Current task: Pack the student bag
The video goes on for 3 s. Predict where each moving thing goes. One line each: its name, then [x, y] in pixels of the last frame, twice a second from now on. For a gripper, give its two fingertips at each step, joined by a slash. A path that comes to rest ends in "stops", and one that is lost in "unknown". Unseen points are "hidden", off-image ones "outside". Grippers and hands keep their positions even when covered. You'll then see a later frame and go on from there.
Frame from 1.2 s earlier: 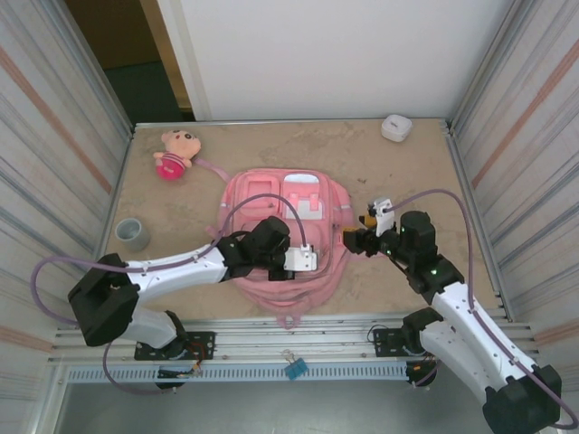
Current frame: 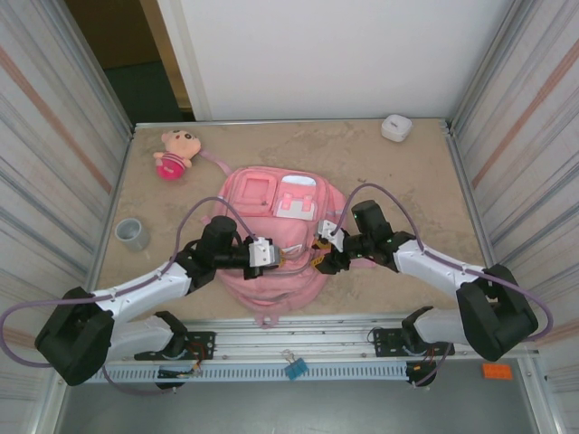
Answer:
robot's left gripper: [285, 258]/[285, 259] [285, 258]/[285, 259] [285, 258]/[285, 259] [286, 256]/[286, 257] [278, 204]/[292, 235] [198, 191]/[233, 199] [176, 219]/[207, 223]
robot's right gripper: [309, 264]/[310, 249] [303, 253]/[303, 241] [305, 255]/[306, 241] [308, 245]/[309, 244] [330, 215]/[345, 200] [376, 193]/[408, 191] [380, 212]/[408, 213]

